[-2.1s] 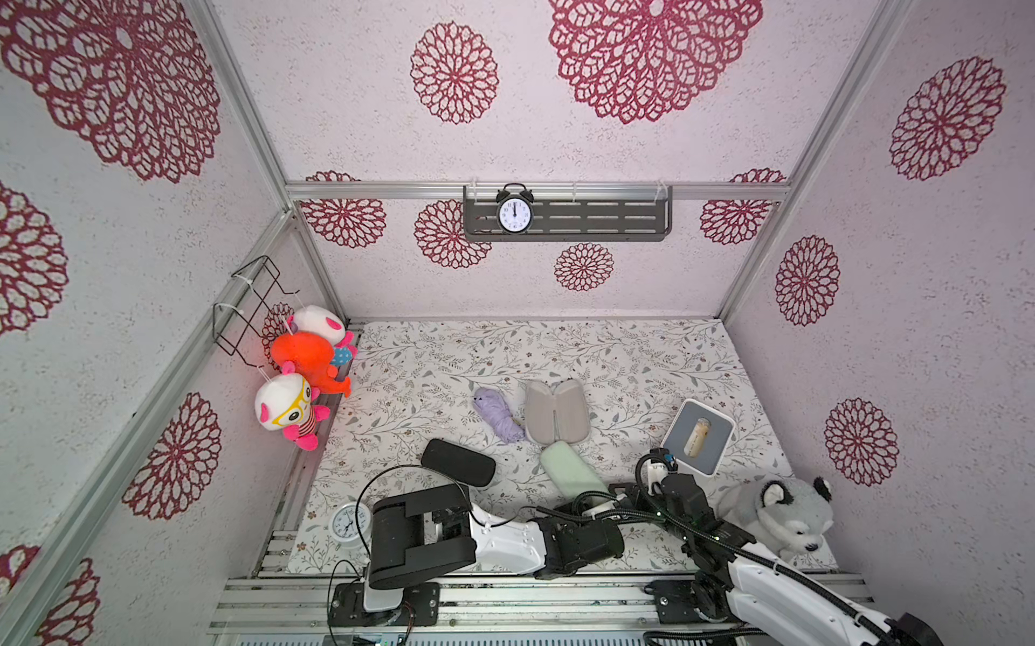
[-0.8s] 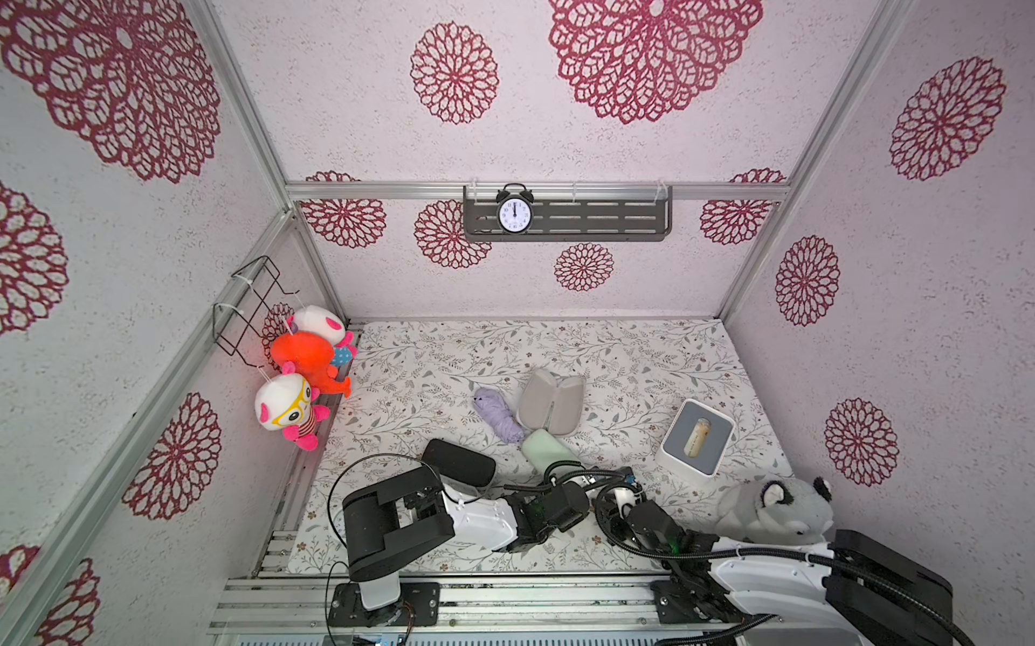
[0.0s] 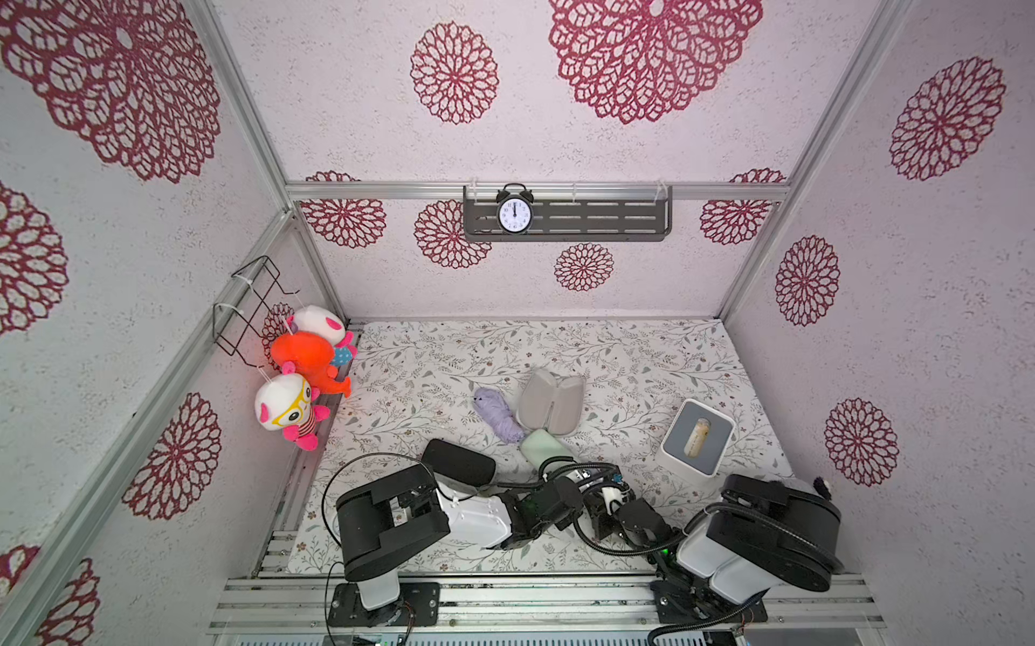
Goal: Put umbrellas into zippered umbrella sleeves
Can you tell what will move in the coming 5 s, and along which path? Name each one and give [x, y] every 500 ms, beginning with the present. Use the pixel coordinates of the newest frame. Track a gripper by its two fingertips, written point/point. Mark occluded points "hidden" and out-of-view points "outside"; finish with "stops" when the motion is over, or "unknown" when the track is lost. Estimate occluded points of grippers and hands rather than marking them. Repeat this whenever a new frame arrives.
robot's left gripper: [572, 483]/[576, 488] [573, 483]/[576, 487] [574, 483]/[577, 487] [575, 483]/[578, 486] [573, 482]/[583, 493] [555, 478]/[571, 494] [549, 446]/[565, 459] [556, 451]/[570, 463] stops

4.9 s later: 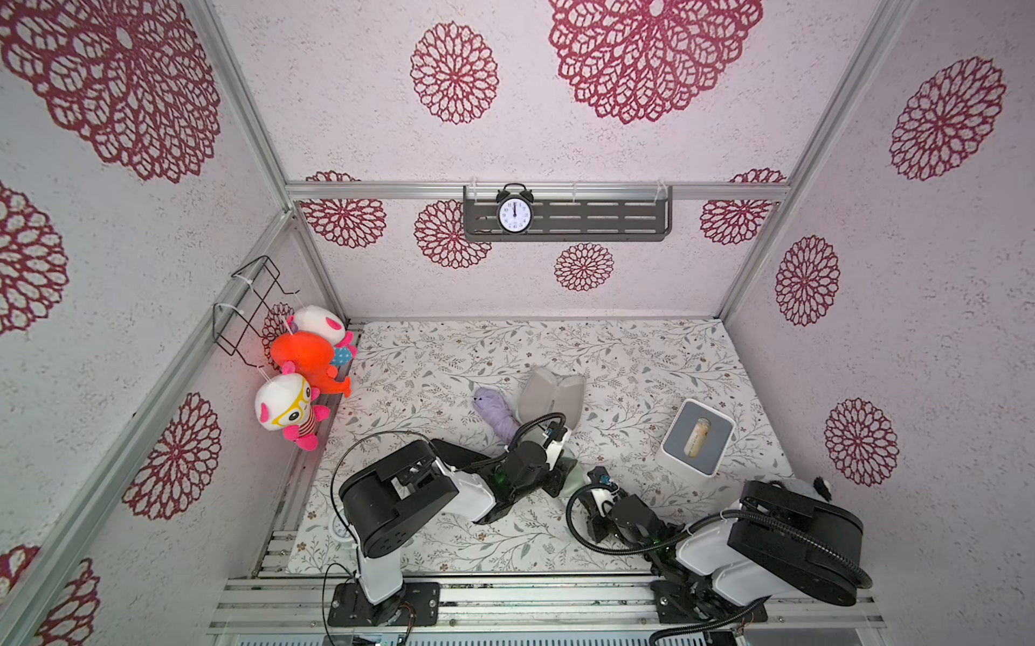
robot's left gripper: [562, 453]/[575, 462] [564, 453]/[571, 458] [565, 453]/[571, 456] [559, 452]/[573, 459] [569, 453]/[570, 453] [574, 453]/[575, 453] [572, 451]/[573, 452] [544, 433]/[560, 437] [494, 364]/[529, 363] [472, 402]/[509, 399] [478, 414]/[512, 410]
robot's right gripper: [579, 497]/[580, 496] [573, 504]/[575, 503] [554, 507]/[555, 506] [570, 513]/[571, 512] [576, 514]/[577, 513] [573, 513]/[574, 512] [549, 508]/[559, 503] [585, 503]/[607, 498] [582, 412]/[620, 413] [569, 398]/[606, 397] [573, 405]/[609, 403]

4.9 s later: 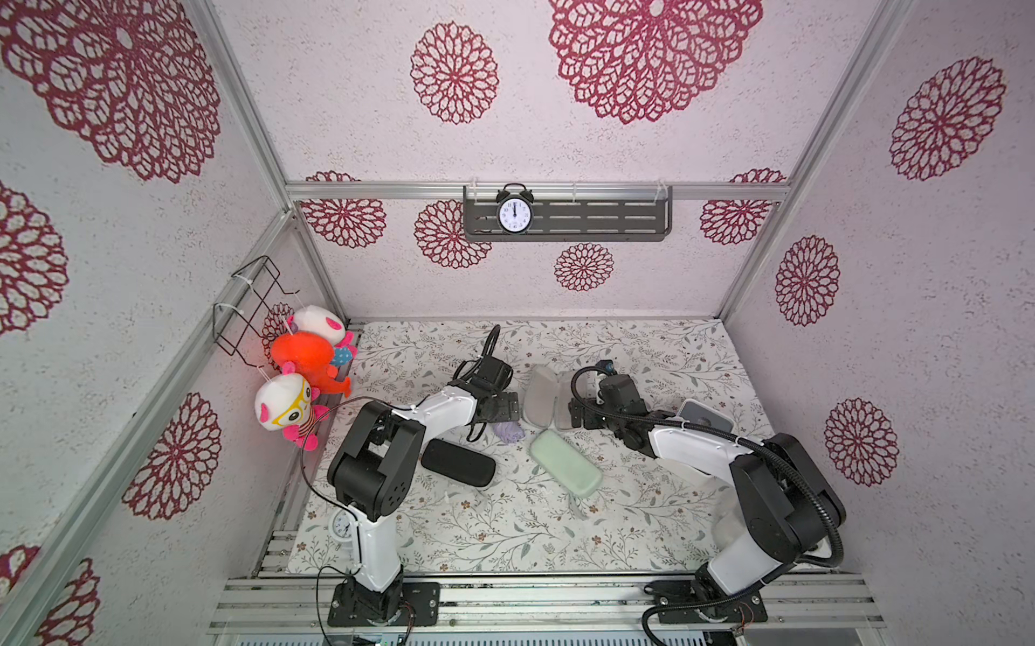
folded purple umbrella: [498, 413] [500, 412] [522, 381] [542, 404] [540, 405] [536, 406] [531, 407] [532, 407] hidden hidden hidden
purple zippered sleeve with grey lining: [553, 399] [553, 399] [553, 399] [553, 399] [553, 399] [551, 399] [546, 399] [538, 398] [532, 398] stops
robot's left gripper: [474, 414]/[511, 410] [492, 404]/[506, 403] [521, 362]/[536, 363] [537, 392]/[551, 396] [527, 392]/[550, 398] [526, 388]/[549, 395] [511, 376]/[548, 384] [496, 385]/[514, 385] [507, 395]/[522, 394] [489, 381]/[511, 378] [509, 393]/[523, 390]
robot's right gripper: [572, 405]/[608, 402] [573, 405]/[609, 401] [580, 396]/[615, 395] [585, 399]/[620, 398] [583, 401]/[618, 401] [585, 404]/[617, 404] [589, 400]/[622, 400] [567, 394]/[592, 392] [546, 389]/[572, 384] stops

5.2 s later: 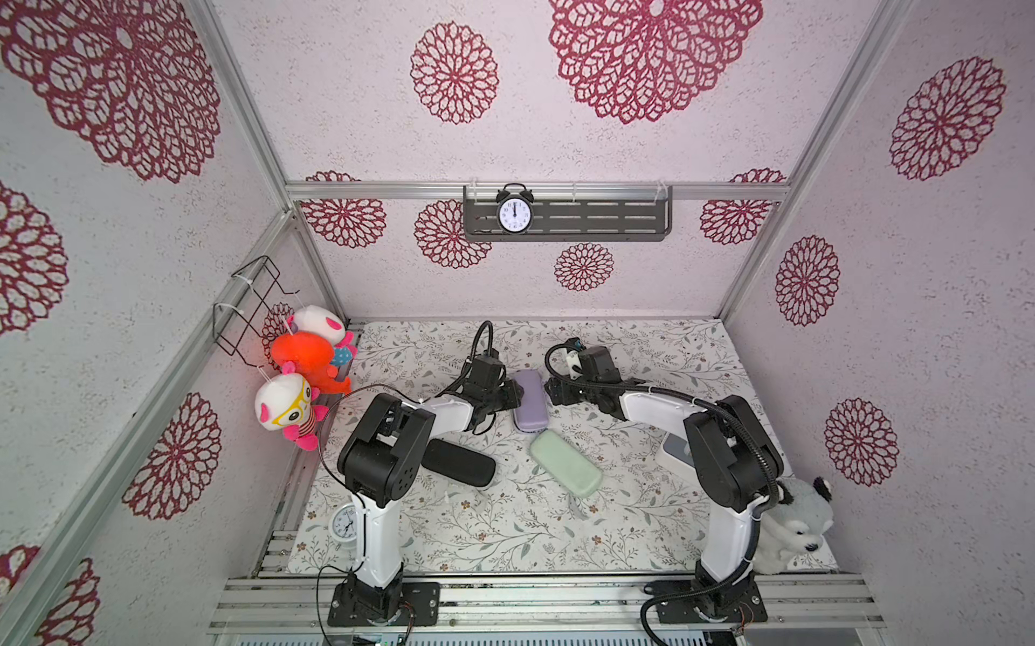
purple zippered sleeve with grey lining: [530, 401] [529, 401] [527, 399] [526, 396] [527, 394] [529, 387] [531, 376] [534, 370] [526, 380] stops
robot's right gripper: [548, 386]/[574, 381] [532, 396]/[554, 395] [523, 396]/[538, 398] [522, 391]/[532, 395] [522, 388]/[524, 389] [524, 375]/[527, 377] [530, 363]/[532, 365] [532, 358]/[534, 360] [521, 371]/[523, 372] [520, 373]/[522, 373] [532, 374]/[543, 371]

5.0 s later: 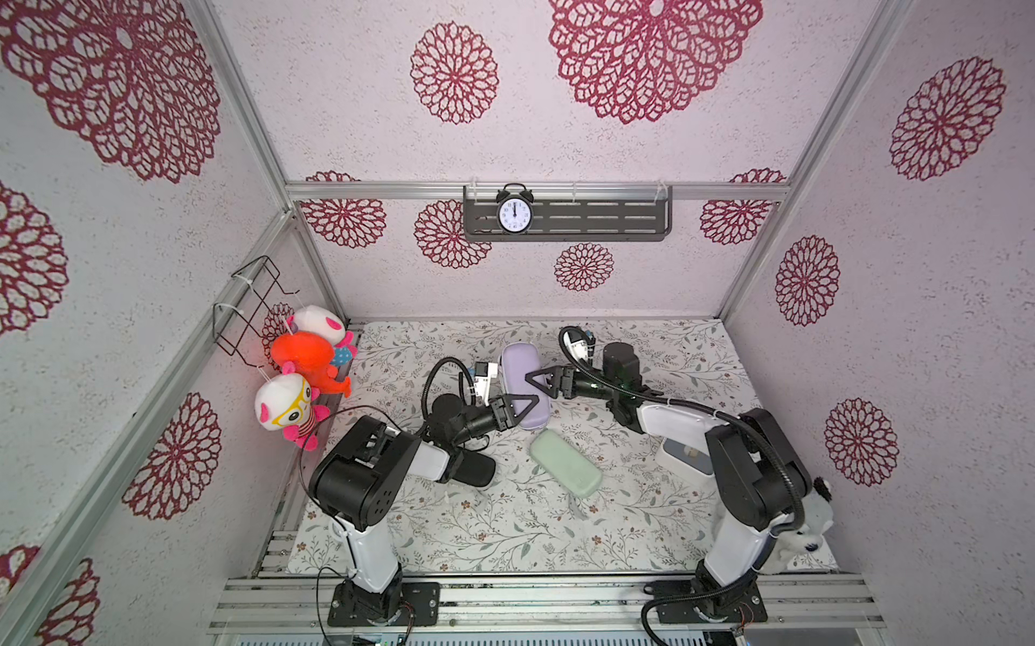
robot's right gripper: [528, 375]/[539, 373] [561, 378]/[578, 362] [567, 397]/[580, 371] [561, 393]/[571, 368] [558, 393]/[566, 374] [561, 385]/[566, 374] [562, 383]/[567, 374] [560, 396]/[569, 377] [560, 387]/[567, 372] [559, 383]/[560, 382] [557, 399]/[558, 397]

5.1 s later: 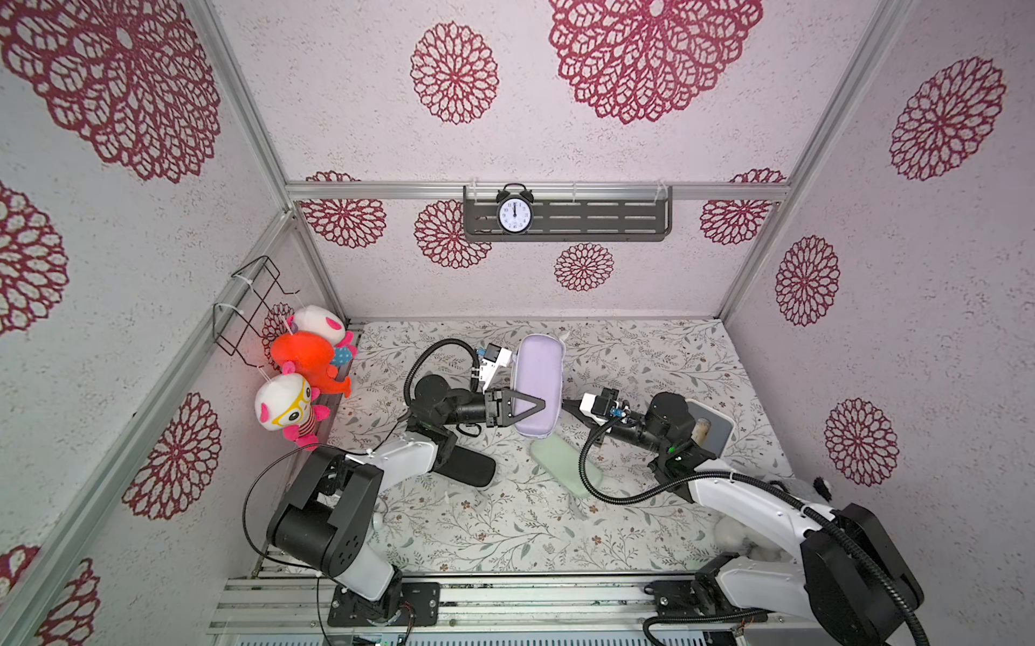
purple zippered sleeve with grey lining: [537, 386] [534, 386] [539, 388] [511, 385] [500, 387] [500, 393] [497, 393] [496, 391] [494, 389] [495, 388] [505, 386]
robot's left gripper: [543, 401]/[543, 403] [538, 400]/[541, 403] [542, 402]/[549, 405] [515, 398]/[526, 398] [508, 400]/[517, 397] [510, 401]/[517, 397] [509, 407]/[516, 400] [509, 414]/[519, 403] [504, 428]/[524, 414] [465, 399]/[491, 392] [469, 384]/[499, 385]
robot's right gripper: [556, 403]/[557, 401] [547, 434]/[548, 432] [533, 446]/[533, 444] [512, 437]/[513, 436] [507, 436]/[508, 435] [506, 429]/[507, 428] [508, 430]/[509, 429] [515, 418]/[516, 418] [521, 403]/[522, 402] [527, 406]/[528, 405] [538, 394]/[539, 394]

